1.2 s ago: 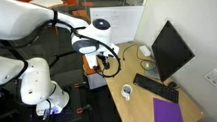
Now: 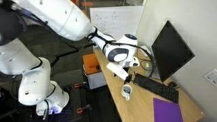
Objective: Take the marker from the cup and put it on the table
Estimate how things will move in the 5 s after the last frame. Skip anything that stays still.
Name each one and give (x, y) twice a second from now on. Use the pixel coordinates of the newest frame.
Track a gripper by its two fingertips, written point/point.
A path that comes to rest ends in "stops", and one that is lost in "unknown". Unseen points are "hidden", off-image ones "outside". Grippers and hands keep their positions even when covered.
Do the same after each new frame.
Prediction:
dark marker with teal end: (126, 91) (126, 91) (126, 91) (126, 91) (126, 91) (126, 91) (127, 91) (127, 91) (129, 86) (131, 82) (125, 75)
gripper: (125, 83)/(116, 76) (132, 89)/(122, 86) (132, 89)/(122, 87) (127, 87)/(121, 86) (127, 87)/(125, 87) (130, 89)/(126, 89) (130, 91)/(125, 91) (129, 92)/(127, 92) (131, 89)/(129, 89) (133, 85)/(130, 85) (127, 76)/(124, 76)

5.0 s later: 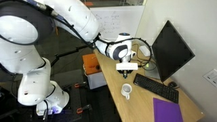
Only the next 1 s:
gripper: (127, 76)/(124, 76) (116, 69)/(114, 70) (116, 72)/(114, 72)

